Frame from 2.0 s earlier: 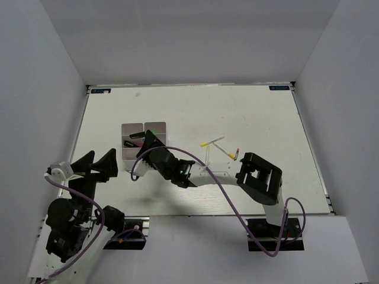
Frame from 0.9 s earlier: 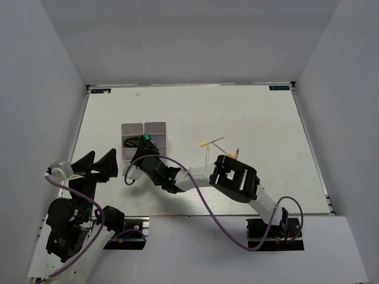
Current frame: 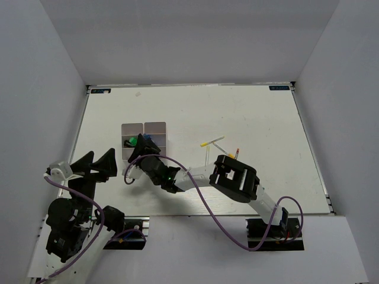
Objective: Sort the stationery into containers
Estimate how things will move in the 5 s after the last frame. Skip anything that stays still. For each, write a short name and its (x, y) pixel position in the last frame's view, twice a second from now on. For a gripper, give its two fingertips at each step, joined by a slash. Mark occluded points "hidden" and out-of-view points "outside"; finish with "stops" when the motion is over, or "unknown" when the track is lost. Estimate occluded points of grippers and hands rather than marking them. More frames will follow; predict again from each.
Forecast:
pale yellow white marker: (207, 158) (207, 158) (207, 158) (207, 158) (207, 158) (207, 158) (207, 158) (207, 158) (200, 161) hidden hidden
robot's left gripper: (92, 150)/(112, 147) (92, 150)/(111, 147) (91, 150)/(111, 147) (108, 144)/(127, 148) (173, 133)/(178, 135) (196, 143)/(208, 147) (201, 150)/(211, 153) (205, 148)/(211, 150) (202, 153)/(204, 154) (164, 124)/(167, 124) (123, 129)/(125, 128)
robot's right gripper: (147, 139)/(139, 135) (146, 138)/(138, 134) (150, 129)/(143, 125) (188, 98)/(189, 89) (231, 107)/(231, 107) (241, 119)/(249, 116) (246, 123)/(254, 121) (250, 125)/(258, 123) (250, 127)/(260, 124) (251, 128)/(251, 128) (249, 132)/(249, 132)

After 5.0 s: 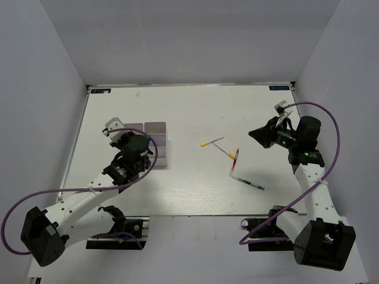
white marker with orange-yellow cap: (224, 151) (224, 151) (224, 151) (224, 151) (224, 151) (224, 151) (224, 151) (224, 151) (212, 149) (167, 133) (139, 143)
robot's left gripper: (122, 129)/(124, 128) (120, 134)/(121, 132) (122, 140)/(123, 139) (118, 147)/(130, 135) (139, 127)/(159, 122) (146, 138)/(165, 145) (144, 140)/(163, 148) (144, 140)/(163, 149) (141, 140)/(160, 149) (135, 141)/(153, 154) (135, 144)/(152, 162)
robot's right gripper: (249, 132)/(249, 132) (249, 132)/(249, 132) (247, 133)/(250, 131) (245, 136)/(251, 131) (230, 135)/(234, 129) (219, 141)/(225, 134) (217, 149)/(223, 143) (219, 150)/(221, 147) (208, 148)/(208, 148) (163, 132)/(163, 132) (132, 147)/(132, 147)

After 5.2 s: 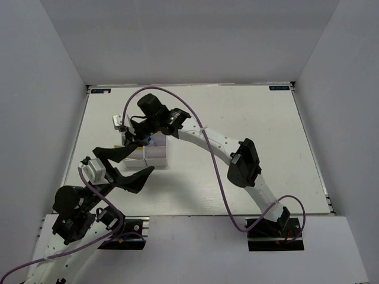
white marker with orange-yellow cap: (129, 147) (124, 150) (129, 153) (133, 154) stops
white marker with yellow cap: hidden (212, 141) hidden hidden (212, 141) (212, 141) (212, 141) (210, 142) (206, 144) (174, 139) (142, 133)
robot's left gripper: (137, 145)/(153, 164) (137, 145)/(153, 165) (136, 144)/(153, 164) (146, 141)/(160, 156) (185, 131)/(186, 131) (211, 130)/(221, 136) (210, 134)/(219, 141) (210, 137)/(214, 141) (205, 143)/(206, 144) (191, 126)/(193, 126) (143, 132)/(145, 131)
robot's right gripper: (125, 147)/(125, 147) (119, 152)/(119, 152) (123, 152)/(121, 148) (138, 131)/(138, 131) (213, 121)/(215, 119) (243, 119)/(243, 119) (257, 119)/(257, 119) (260, 121)/(260, 121) (261, 124)/(261, 124) (256, 128)/(259, 127) (254, 130)/(256, 129)

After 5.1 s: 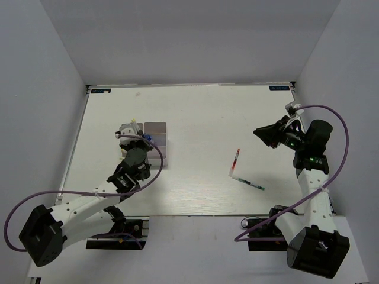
white marker with yellow cap: (136, 132) (128, 137) (127, 140) hidden (131, 157) hidden hidden hidden hidden hidden hidden
red pen: (235, 162) (235, 162) (235, 162) (235, 162) (235, 162) (235, 162) (235, 162) (235, 162) (235, 162) (227, 160) (215, 154)
green pen: (248, 183) (248, 183) (248, 183) (248, 183) (248, 183) (248, 183) (248, 183) (248, 183) (248, 183) (252, 184) (256, 185)
robot's left gripper: (138, 131)/(140, 131) (127, 135)/(129, 134) (125, 140)/(127, 139) (125, 145)/(130, 142) (127, 140)/(141, 132) (161, 113)/(181, 115) (160, 135)/(177, 147) (153, 140)/(169, 154) (153, 142)/(168, 156) stops
robot's right gripper: (254, 130)/(256, 129) (254, 130)/(256, 129) (254, 131)/(256, 129) (254, 131)/(257, 129) (252, 132)/(258, 128) (249, 129)/(258, 124) (237, 145)/(243, 142) (233, 154)/(242, 151) (230, 158)/(240, 155) (229, 157)/(232, 156) (210, 150)/(210, 150)

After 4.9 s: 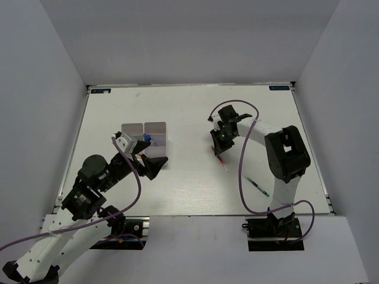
red pen: (220, 159) (195, 141) (167, 134) (149, 140) (148, 148) (151, 155) (151, 157) (151, 157) hidden hidden hidden
robot's left gripper: (151, 142)/(167, 157) (149, 143)/(165, 159) (151, 146)/(165, 166) (151, 146)/(165, 167) (151, 146)/(165, 167) (151, 146)/(165, 166) (166, 142)/(177, 162) (198, 143)/(209, 155) (199, 147)/(211, 159) (176, 140)/(192, 153) (172, 142)/(188, 156)
robot's right gripper: (216, 154)/(216, 154) (190, 132)/(191, 131) (159, 131)/(159, 131) (142, 138)/(142, 138) (142, 143)/(141, 142) (148, 151)/(147, 144) (179, 123)/(179, 123) (239, 113)/(250, 110) (244, 148)/(249, 144) (248, 175)/(255, 168) (250, 182)/(256, 176)

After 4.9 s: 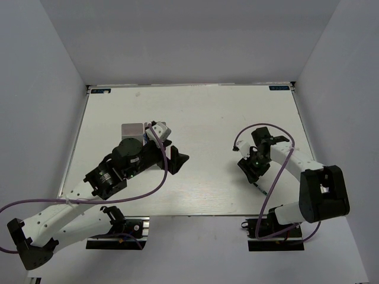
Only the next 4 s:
green pen: (256, 185) (257, 184) (256, 180) (234, 165) (188, 141) (149, 144) (146, 148) (148, 153) (149, 156)
robot's left gripper: (172, 142)/(188, 156) (172, 142)/(188, 156) (170, 141)/(186, 155) (164, 142)/(180, 157) (160, 144)/(174, 163) (161, 148)/(174, 170) stops
robot's right gripper: (250, 182)/(256, 175) (252, 182)/(256, 177) (253, 179)/(253, 178) (231, 163)/(231, 163) (183, 139)/(183, 139) (144, 143)/(144, 143) (144, 147)/(144, 146) (152, 158)/(150, 152) (165, 146)/(163, 132)

